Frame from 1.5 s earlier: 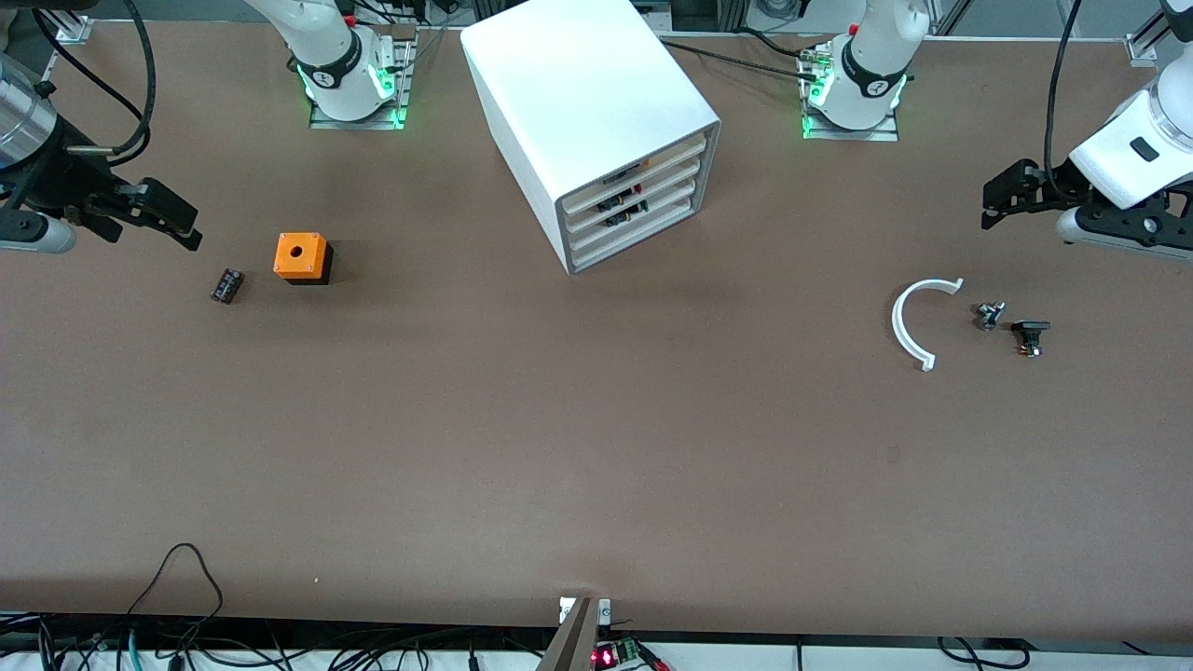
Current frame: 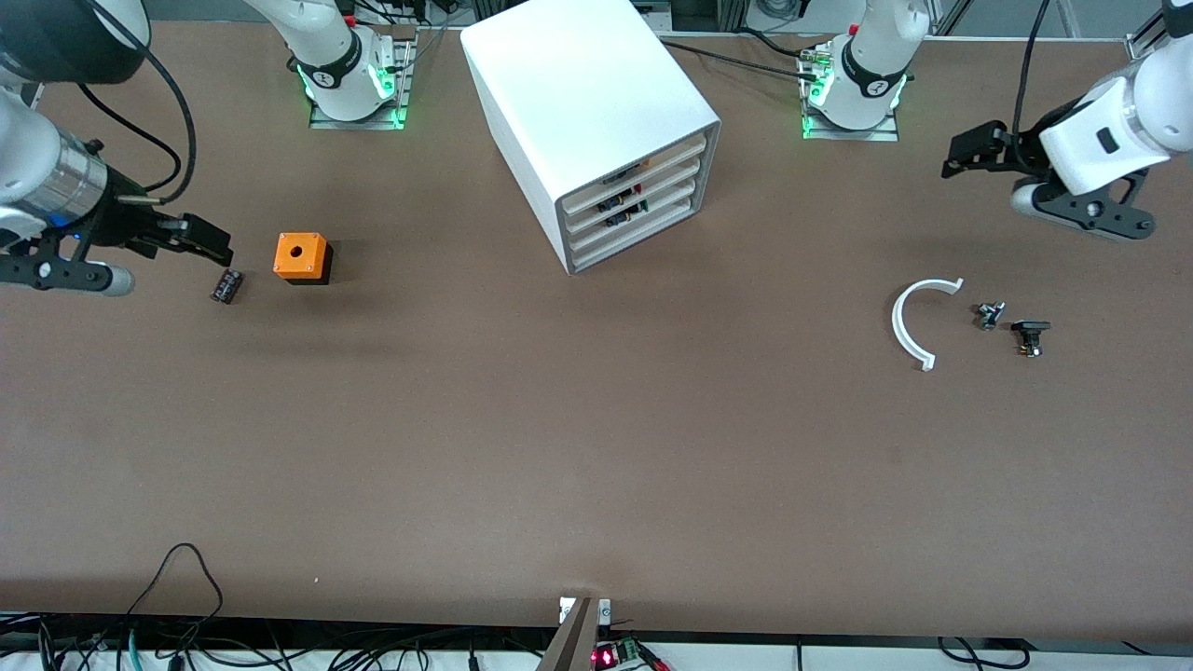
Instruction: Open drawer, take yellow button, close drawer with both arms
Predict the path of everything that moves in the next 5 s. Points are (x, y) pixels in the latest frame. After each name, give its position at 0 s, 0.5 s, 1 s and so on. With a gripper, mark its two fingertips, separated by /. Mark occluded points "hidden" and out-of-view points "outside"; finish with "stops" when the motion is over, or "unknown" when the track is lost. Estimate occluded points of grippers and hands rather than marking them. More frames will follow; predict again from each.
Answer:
white drawer: (598, 110) (598, 110) (598, 110) (598, 110) (598, 110) (598, 110) (598, 110) (612, 136) (653, 195) (658, 203) (658, 203)
yellow push button: hidden hidden hidden hidden hidden hidden hidden (641, 185) (682, 243) (688, 252) (688, 252)
robot's left gripper: (946, 172)/(1011, 192) (880, 141)/(926, 172) (821, 167)/(836, 204) (742, 170)/(749, 206) (696, 160)/(698, 184) (671, 156)/(671, 177) (662, 159)/(662, 166) (676, 179)/(676, 184) (727, 243)/(727, 248) (738, 238)/(743, 259) (795, 225)/(822, 250)
robot's right gripper: (156, 252)/(225, 260) (181, 267)/(247, 275) (226, 304)/(287, 311) (269, 306)/(327, 321) (318, 308)/(373, 332) (345, 313)/(396, 343) (375, 316)/(423, 351) (415, 316)/(461, 355) (488, 305)/(528, 350) (576, 269)/(609, 316) (642, 243)/(669, 289)

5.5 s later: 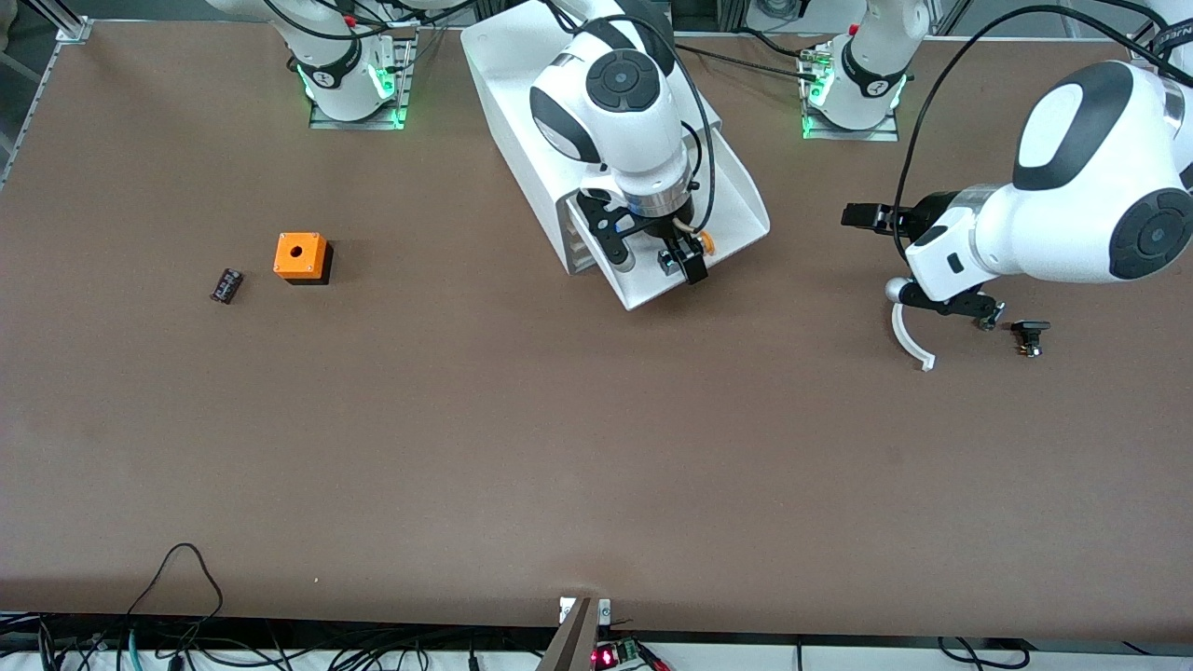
white drawer: (658, 203) (658, 203) (658, 203) (658, 203) (658, 203) (658, 203) (656, 202) (632, 166) (615, 139) (602, 115) (598, 110)
yellow push button: (688, 252) (688, 252) (685, 252) (620, 277) (502, 309) (373, 342) (296, 368) (276, 374) (284, 375) (295, 375) (295, 375)
robot's left gripper: (846, 217)/(902, 227) (896, 227)/(964, 225) (910, 236)/(981, 235) (890, 254)/(960, 249) (794, 306)/(853, 288) (715, 306)/(765, 282) (681, 290)/(730, 266) (652, 265)/(701, 241) (628, 233)/(677, 212) (615, 209)/(663, 188) (612, 203)/(660, 181)
robot's right gripper: (666, 235)/(692, 279) (670, 245)/(689, 275) (672, 252)/(682, 268) (609, 279)/(623, 295) (484, 313)/(502, 326) (354, 356)/(375, 362) (279, 381)/(300, 382) (261, 384)/(280, 384) (273, 381)/(291, 381) (277, 382)/(302, 383) (249, 388)/(299, 389)

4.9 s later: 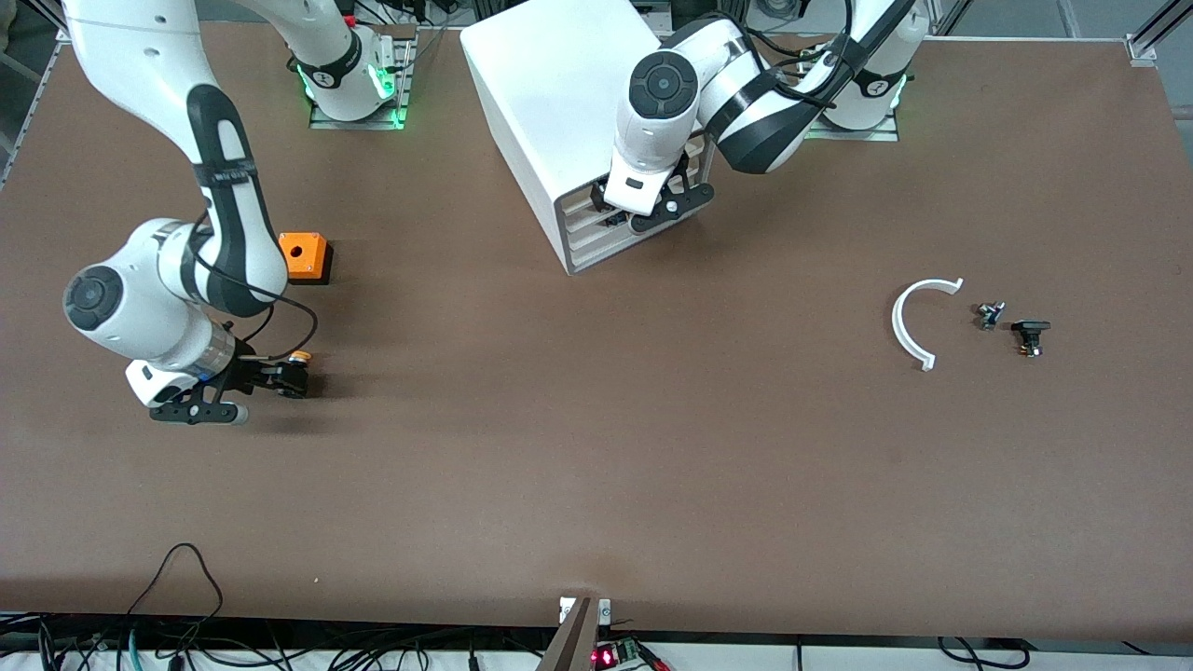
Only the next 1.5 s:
robot's left gripper: (612, 203)/(659, 181) (633, 205)/(685, 186) (727, 239)/(790, 236) (839, 271)/(910, 285)
robot's right gripper: (251, 389)/(300, 391) (229, 370)/(283, 366) (202, 328)/(262, 327) (175, 282)/(240, 283)

